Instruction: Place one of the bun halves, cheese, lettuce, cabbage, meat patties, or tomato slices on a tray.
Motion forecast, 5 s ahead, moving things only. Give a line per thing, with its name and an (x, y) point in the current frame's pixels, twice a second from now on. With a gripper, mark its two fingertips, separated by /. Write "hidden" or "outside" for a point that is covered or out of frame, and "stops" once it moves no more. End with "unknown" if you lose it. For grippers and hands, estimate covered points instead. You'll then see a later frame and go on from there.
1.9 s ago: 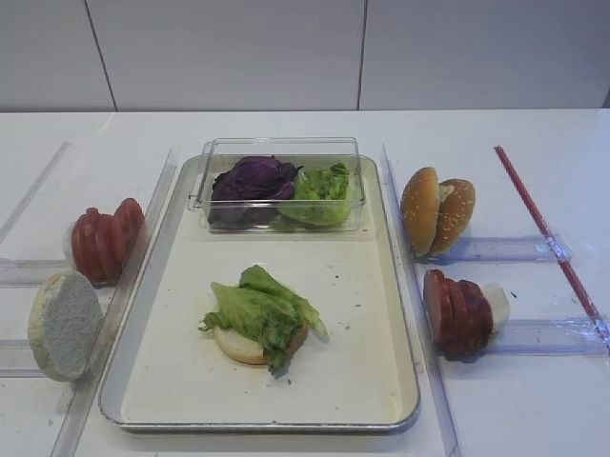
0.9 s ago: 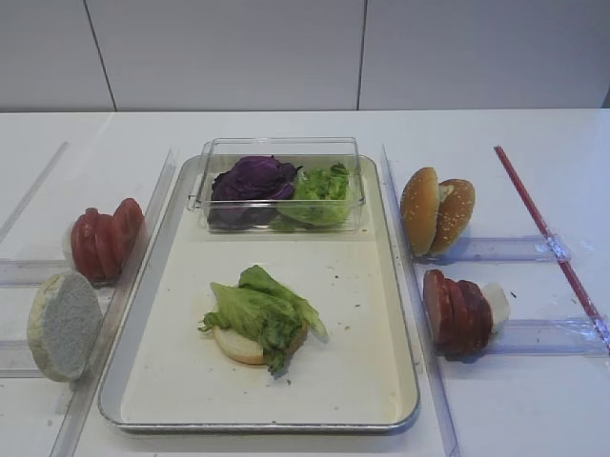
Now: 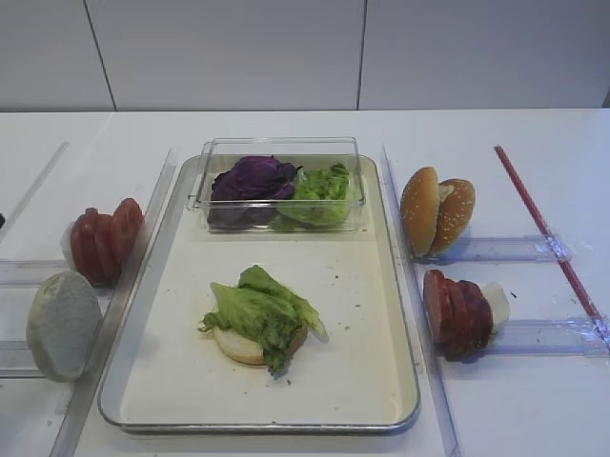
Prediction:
red tomato slice: (126, 232) (126, 232) (126, 232) (126, 232) (126, 233) (126, 233) (128, 234) (126, 231) (124, 225) (111, 194) (104, 196)
robot's left gripper: outside (40, 159)/(87, 167) (93, 188)/(136, 192) (108, 202)/(149, 205) (112, 217)/(152, 219) (117, 220)/(148, 223) (119, 222)/(133, 222) (119, 222)/(130, 223) (115, 218)/(125, 219) (97, 183)/(108, 184) (83, 180)/(95, 180)

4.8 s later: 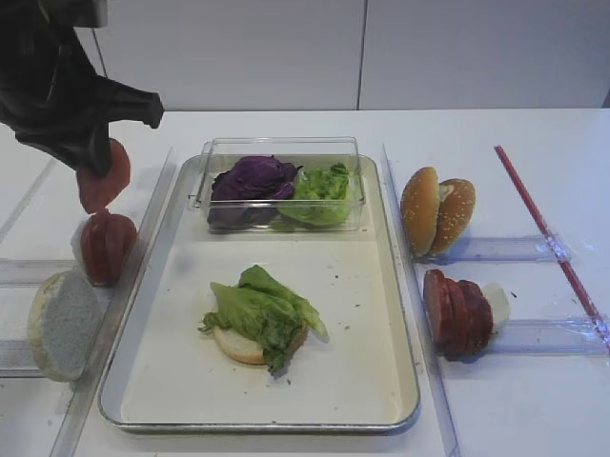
red tomato slice: (104, 176) (103, 225) (175, 242) (217, 237) (255, 265) (257, 292) (254, 297) (250, 302) (246, 311) stops
robot's left gripper: (88, 164)/(99, 165) (84, 215)/(96, 213) (161, 234)/(171, 230) (201, 231)/(208, 225) (243, 265)/(249, 258) (245, 287)/(251, 280) (238, 295)/(244, 289) (238, 296)/(246, 288) (232, 300)/(260, 272) (233, 299)/(261, 270) (226, 305)/(256, 281)

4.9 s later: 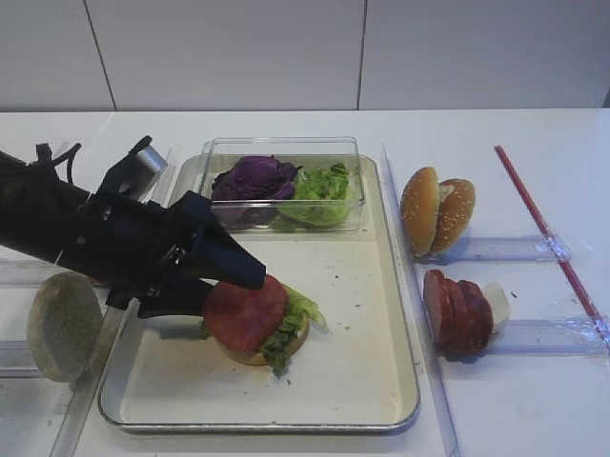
robot's left gripper: (228, 306)/(257, 280) (207, 293)/(240, 274) (198, 260)/(232, 245) (146, 225)/(184, 220) (63, 214)/(108, 218) outside/(44, 223) outside outside outside outside outside

